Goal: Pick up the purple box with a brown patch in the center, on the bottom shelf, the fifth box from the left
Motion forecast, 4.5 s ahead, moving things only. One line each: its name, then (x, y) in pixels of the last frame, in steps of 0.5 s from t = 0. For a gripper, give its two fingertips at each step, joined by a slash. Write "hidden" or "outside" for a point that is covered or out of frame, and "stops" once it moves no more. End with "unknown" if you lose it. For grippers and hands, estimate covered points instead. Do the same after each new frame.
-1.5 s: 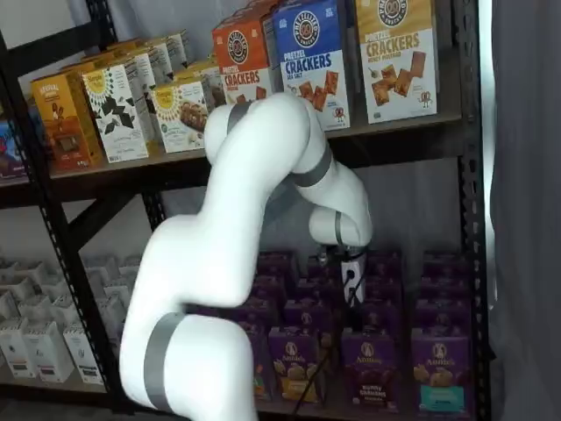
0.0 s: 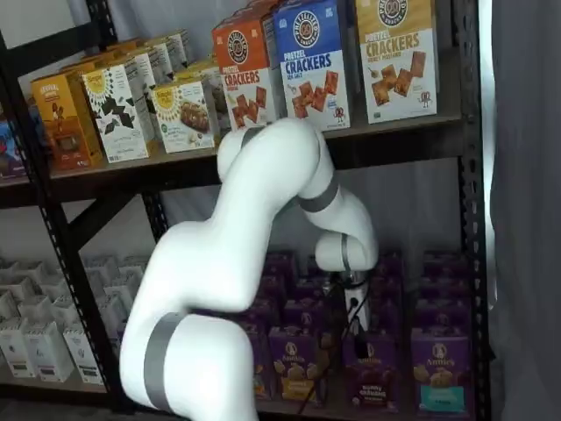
purple Annie's box with brown patch: (370, 369) (370, 369) (370, 369) (370, 369) (370, 369) (368, 369) (362, 369) (349, 375) (330, 388) (310, 394)
gripper: (361, 352)/(364, 326) (364, 355)/(366, 331) (365, 352)/(367, 334) (366, 351)/(367, 339) (365, 350)/(366, 340) (364, 349)/(365, 341) (358, 348)/(359, 339) (343, 352)/(345, 343) (324, 367)/(326, 359) (305, 371)/(308, 362)

